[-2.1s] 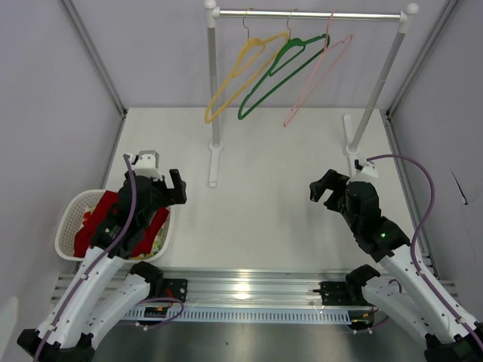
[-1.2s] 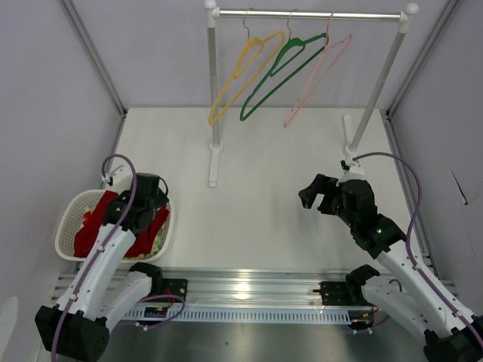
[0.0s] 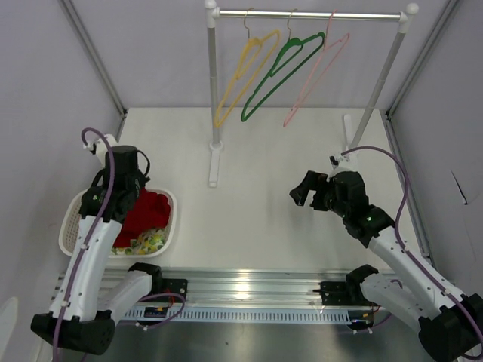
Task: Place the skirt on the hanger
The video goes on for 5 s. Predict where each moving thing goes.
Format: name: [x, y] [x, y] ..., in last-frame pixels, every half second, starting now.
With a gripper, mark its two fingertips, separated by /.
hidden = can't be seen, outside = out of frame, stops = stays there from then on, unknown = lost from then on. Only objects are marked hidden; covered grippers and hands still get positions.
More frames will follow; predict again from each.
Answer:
red skirt: [131, 216] [158, 190] [197, 180] [240, 183] [256, 205] [248, 230] stops
robot's left gripper: [135, 176]/[135, 176] [164, 135]/[164, 135] [213, 130]/[213, 130] [254, 135]/[254, 135] [259, 176]/[259, 176] [246, 229]/[258, 235] [238, 187]/[255, 196] [224, 173]/[243, 180] [217, 170]/[236, 177] [211, 171]/[230, 177] [211, 174]/[229, 180]
robot's right gripper: [291, 192]/[314, 195] [288, 179]/[310, 181] [272, 177]/[291, 176] [265, 175]/[283, 176] [291, 183]/[311, 189] [297, 197]/[319, 204] [303, 180]/[326, 188] [315, 94]/[340, 104] [313, 54]/[340, 63] [320, 47]/[340, 53] [329, 51]/[340, 54]

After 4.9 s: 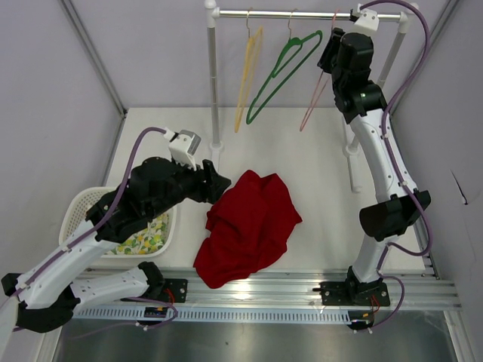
pink wire hanger: [325, 72] [332, 71] [332, 73] [332, 74] [333, 74] [336, 73] [343, 77] [350, 108] [349, 169] [324, 205] [316, 208]
robot's left gripper: [211, 173]/[229, 180] [211, 174]/[229, 181] [210, 174]/[229, 180] [210, 173]/[228, 179] [209, 172]/[227, 178] [210, 172]/[226, 178] [213, 171]/[229, 176] [221, 174]/[235, 179] [236, 194]/[249, 198] [252, 200]/[274, 206] [245, 212]/[249, 212]
robot's right gripper: [327, 49]/[339, 53] [331, 49]/[347, 54] [330, 49]/[347, 53] [325, 50]/[342, 54] [333, 49]/[335, 49] [337, 47]/[338, 47] [350, 46]/[351, 46] [356, 80]/[356, 80] [349, 146]/[350, 146] [316, 184]/[317, 184] [307, 181]/[308, 181]

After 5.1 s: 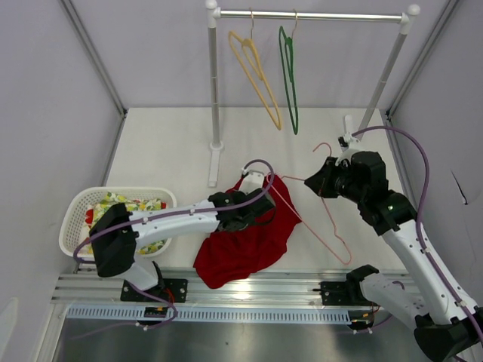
red skirt: [248, 230] [248, 232] [247, 229] [267, 211] [265, 223] stops
pink wire hanger: [315, 208] [302, 223] [306, 228] [318, 223] [315, 223] [310, 215] [309, 226] [309, 228] [308, 228] [308, 227] [302, 229]
robot's left gripper: [244, 213]/[246, 213] [223, 228]/[223, 228] [221, 212]/[221, 212] [256, 180]/[256, 180] [254, 204]/[254, 204] [255, 190]/[257, 191] [240, 180]/[252, 183] [271, 183]/[280, 186] [255, 200]/[258, 201] [242, 215]/[244, 216] [241, 204]/[245, 204]
robot's right gripper: [307, 181]/[307, 181] [290, 202]/[291, 202] [300, 208]/[300, 208] [319, 201]/[319, 201] [311, 201]/[312, 201] [304, 192]/[304, 192] [303, 204]/[303, 204] [302, 206]/[302, 206] [302, 206]/[303, 206] [303, 205]/[304, 205] [295, 206]/[296, 206]

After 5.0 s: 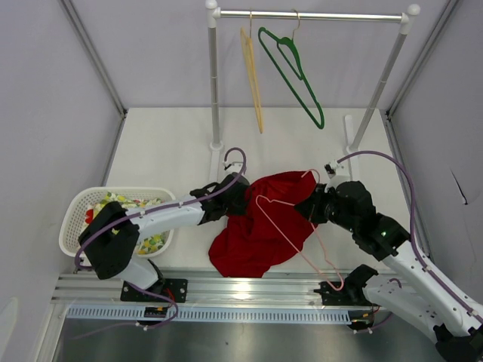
pink wire hanger: [303, 228] [298, 238] [295, 237] [294, 236] [294, 236] [294, 236] [294, 236] [294, 236] [295, 236] [298, 234] [302, 232]
robot's left gripper: [241, 205]/[244, 206] [246, 192]/[251, 192] [247, 191]/[255, 192] [253, 188]/[260, 189] [256, 189]/[263, 190] [254, 189]/[260, 190] [250, 188]/[256, 190] [247, 190]/[253, 191] [249, 189]/[256, 191] [253, 189]/[253, 189] [251, 182]/[251, 182]
robot's right gripper: [296, 206]/[296, 206] [292, 216]/[292, 216] [289, 215]/[289, 215] [288, 214]/[289, 214] [288, 214]/[289, 214] [288, 214]/[289, 214] [289, 213]/[289, 213] [289, 213]/[289, 213] [289, 213]/[290, 213] [291, 214]/[292, 214] [297, 206]/[297, 206]

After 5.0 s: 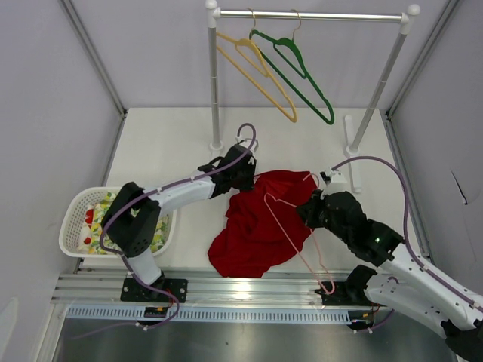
red skirt: [262, 223] [261, 223] [257, 223] [255, 222] [256, 221] [251, 221] [242, 206] [236, 211] stops
pink wire hanger: [303, 231] [292, 242] [279, 253] [279, 243] [291, 221] [289, 237] [273, 248] [272, 250] [286, 240] [290, 231] [289, 229]
robot's left gripper: [252, 183]/[252, 183] [245, 180]/[245, 180] [239, 191]/[239, 191] [238, 185]/[238, 185] [246, 176]/[246, 176] [250, 172]/[250, 172] [271, 156]/[271, 156] [252, 192]/[252, 192] [249, 186]/[249, 186] [249, 181]/[250, 181] [248, 178]/[251, 178]
robot's right gripper: [297, 208]/[298, 208] [284, 213]/[285, 212] [275, 231]/[276, 231] [270, 234]/[270, 234] [297, 192]/[298, 192] [282, 215]/[283, 215] [266, 229]/[267, 229] [266, 230]/[267, 230] [287, 222]/[288, 222] [293, 214]/[293, 214] [290, 213]/[291, 213]

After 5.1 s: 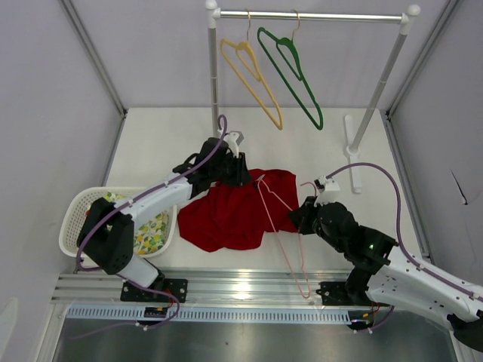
red skirt: [238, 210] [240, 210] [244, 210] [247, 212] [257, 219] [267, 225] [272, 230] stops
pink wire hanger: [289, 229] [288, 228] [286, 225] [286, 224] [295, 226] [304, 227] [307, 232] [302, 240] [302, 239] stops
robot's left gripper: [245, 179]/[252, 180] [237, 189]/[250, 192] [224, 212]/[241, 217] [220, 202]/[225, 203] [226, 190]/[226, 190] [272, 207]/[272, 207] [263, 208]/[263, 208] [244, 211]/[253, 212] [252, 183]/[267, 185] [231, 189]/[254, 188] [223, 194]/[245, 189]
robot's right gripper: [290, 213]/[290, 213] [286, 214]/[287, 214] [282, 209]/[283, 209] [282, 206]/[283, 206] [288, 208]/[288, 208] [303, 216]/[303, 216] [308, 209]/[308, 209] [301, 222]/[302, 222] [299, 220]/[300, 220] [296, 221]/[297, 221] [295, 222]/[296, 222]

